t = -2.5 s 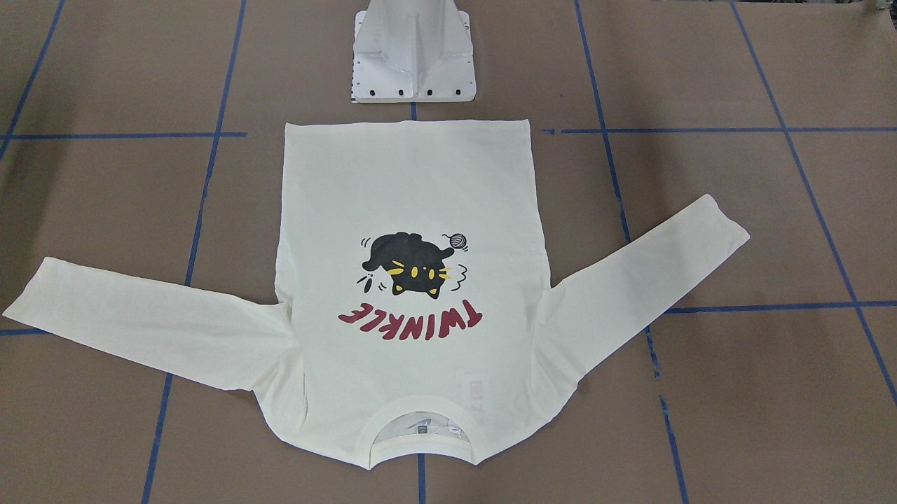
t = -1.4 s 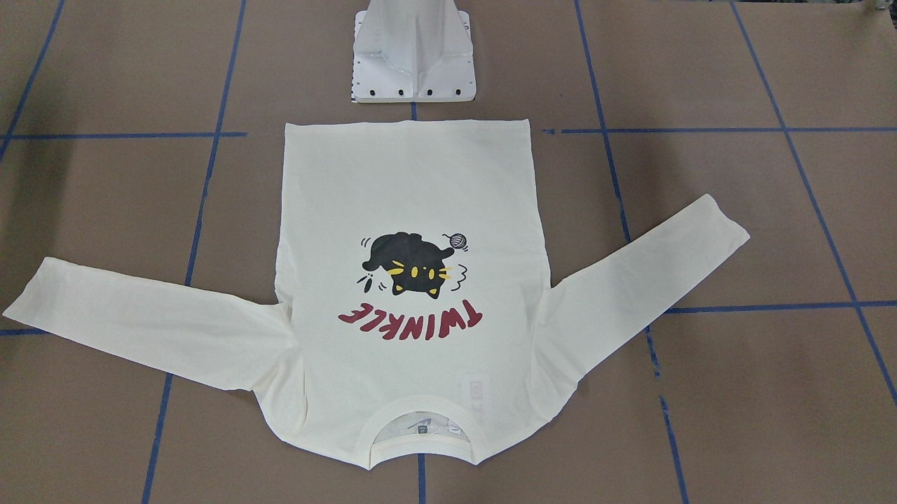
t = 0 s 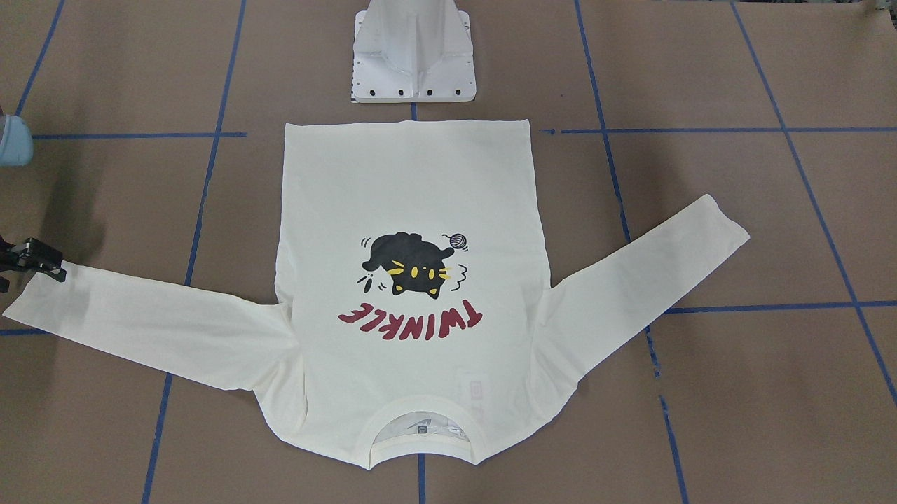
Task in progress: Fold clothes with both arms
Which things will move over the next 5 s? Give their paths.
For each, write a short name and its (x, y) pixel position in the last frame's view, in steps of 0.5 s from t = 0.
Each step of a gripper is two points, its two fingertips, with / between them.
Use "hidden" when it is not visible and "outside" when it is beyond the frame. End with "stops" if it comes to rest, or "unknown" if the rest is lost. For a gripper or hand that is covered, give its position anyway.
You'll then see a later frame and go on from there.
white long-sleeve shirt with cat print: (401, 294) (401, 294) (401, 294) (401, 294) (401, 294) (403, 294) (414, 294) (424, 293) (435, 291) (445, 290) (446, 290)
robot's right gripper: (61, 278)/(9, 287) (65, 277)/(13, 286) (61, 278)/(10, 286) (56, 282)/(17, 288) (36, 291)/(32, 291) (44, 292)/(44, 292) (144, 307)/(143, 307) (311, 332)/(310, 332) (487, 337)/(487, 337) (525, 316)/(524, 316) (564, 302)/(558, 303)

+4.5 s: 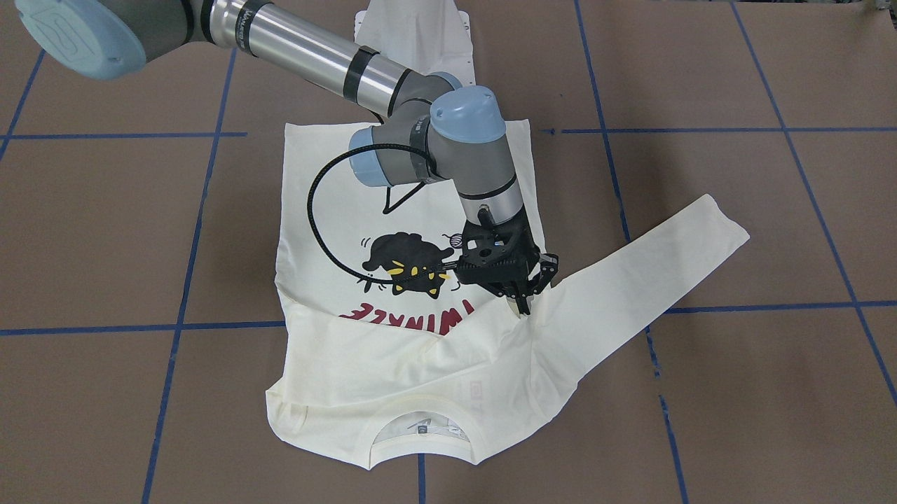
robot's left gripper: outside outside outside outside/(851, 244) (794, 229)/(753, 234) (752, 220)/(715, 231) (750, 219)/(714, 231) (746, 219)/(712, 230) (734, 224)/(716, 231) (717, 225)/(717, 225) (701, 220)/(700, 220)
robot's right gripper: (526, 314)/(526, 314) (565, 302)/(558, 303) (593, 293)/(543, 300) (518, 295)/(460, 299) (336, 307)/(274, 311) (236, 305)/(172, 312) (229, 303)/(165, 310) (230, 302)/(165, 310) (231, 302)/(166, 309) (228, 302)/(164, 309) (190, 286)/(129, 290)

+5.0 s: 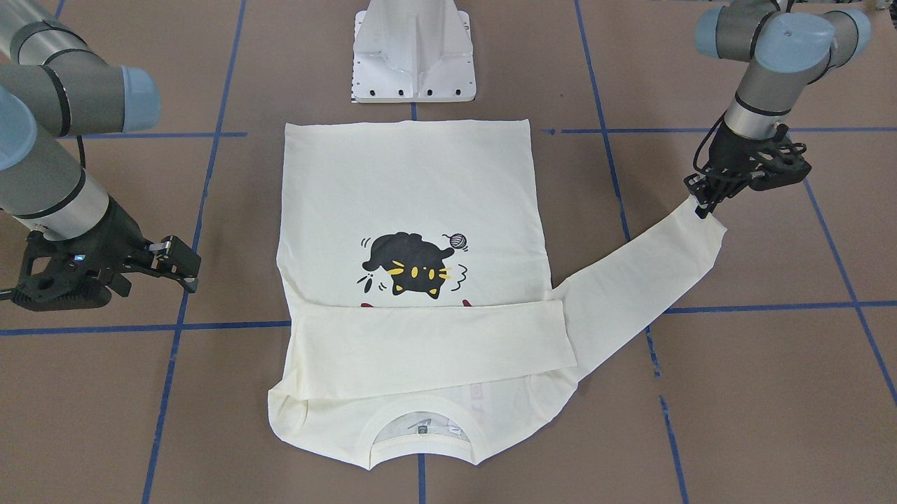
white long-sleeve shirt with cat print: (444, 290) (431, 291) (421, 291) stops
robot's left gripper: (702, 217)/(701, 217) (674, 262)/(673, 262) (498, 275)/(497, 275) (381, 310)/(380, 311) (339, 324)/(337, 324) (319, 322)/(298, 324) (359, 322)/(300, 321) (466, 267)/(412, 261) (555, 193)/(503, 180) (562, 176)/(509, 163) (558, 170)/(506, 156)
robot's right gripper: (196, 289)/(134, 293) (145, 256)/(86, 256) (129, 247)/(72, 247) (128, 248)/(71, 247) (129, 254)/(72, 253) (133, 257)/(76, 256) (155, 262)/(99, 262) (234, 227)/(182, 226) (306, 177)/(260, 175) (312, 149)/(271, 146) (315, 137)/(275, 134)

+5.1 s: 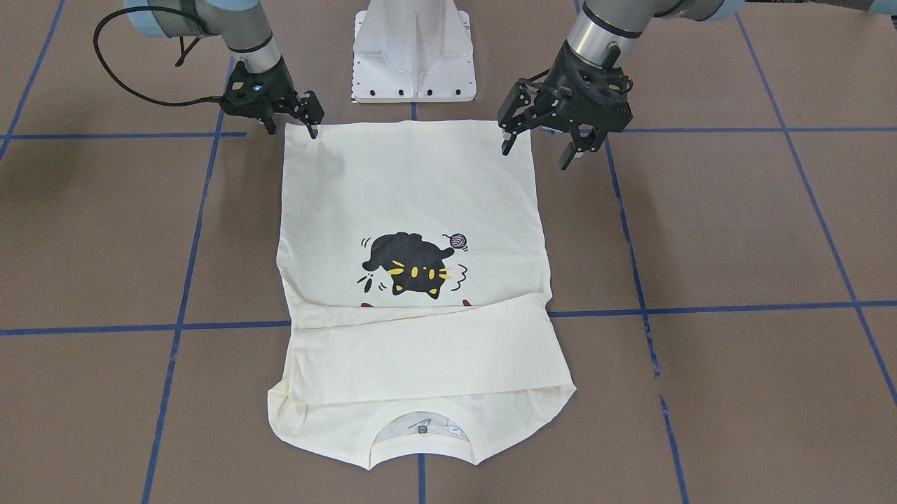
robot's left gripper: (558, 168)/(505, 154) (557, 166)/(505, 152) (557, 164)/(506, 153) (536, 134)/(495, 137) (538, 114)/(502, 120) (537, 112)/(503, 119) (539, 118)/(505, 125) (539, 122)/(509, 129) (534, 126)/(513, 130) stops
robot's right gripper: (314, 137)/(275, 133) (302, 139)/(288, 138) (296, 132)/(295, 132) (294, 123)/(293, 122) (295, 119)/(294, 119) (297, 118)/(296, 118) (294, 121)/(293, 121) (292, 123)/(291, 123) stops

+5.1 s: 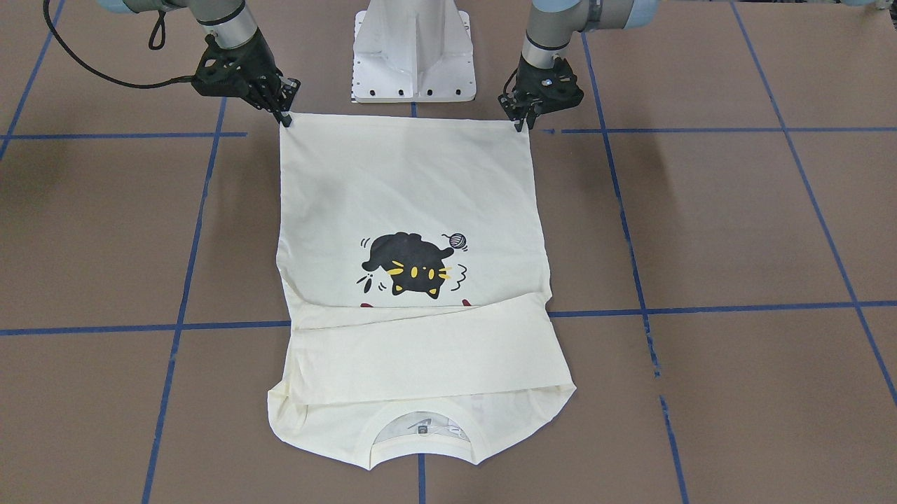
white long-sleeve shirt with cat print: (415, 288) (414, 288) (414, 288) (412, 264) (411, 230) (409, 196) (411, 213) (414, 236) (414, 252) (413, 266) (412, 270)
robot's left gripper: (527, 129)/(516, 131) (526, 128)/(516, 131) (522, 129)/(521, 130) (525, 97)/(524, 97) (518, 45)/(517, 45) (512, 21)/(512, 21) (522, 53)/(521, 53) (553, 119)/(552, 119) (567, 159)/(566, 159) (582, 224)/(581, 224) (573, 273)/(572, 274)
robot's right gripper: (288, 125)/(287, 125) (287, 126)/(286, 126) (287, 126)/(286, 126) (286, 116)/(285, 116) (285, 54)/(284, 54) (289, 39)/(288, 39) (281, 98)/(280, 98) (270, 175)/(268, 175) (263, 221)/(261, 221) (268, 292)/(267, 292) (263, 316)/(261, 315)

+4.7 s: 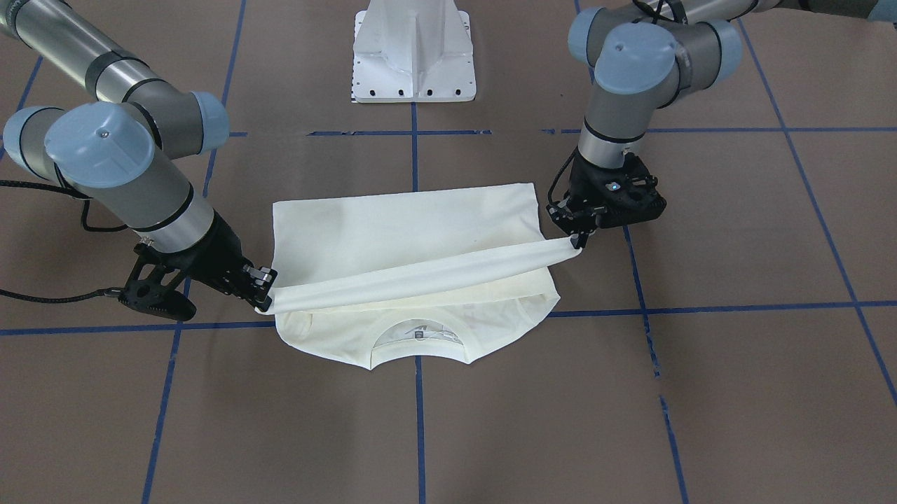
white long-sleeve shirt with cat print: (412, 270) (412, 270) (412, 270) (412, 271) (412, 272) (412, 272) (412, 272) (404, 265) (387, 250) (366, 221) (345, 192)
robot's left gripper: (578, 244)/(577, 244) (568, 284)/(567, 284) (562, 291)/(561, 292) (582, 286)/(554, 294) (590, 253)/(539, 264) (587, 245)/(536, 256) (588, 245)/(537, 255) (587, 244)/(536, 254) (581, 240)/(530, 250) (555, 224)/(506, 234) (529, 188)/(482, 195)
robot's right gripper: (267, 306)/(265, 305) (264, 316)/(262, 316) (273, 316)/(267, 314) (297, 300)/(260, 293) (301, 226)/(256, 223) (296, 202)/(253, 200) (303, 202)/(267, 201) (287, 205)/(285, 205) (273, 162)/(272, 162) (270, 72)/(269, 72) (292, 67)/(268, 64)

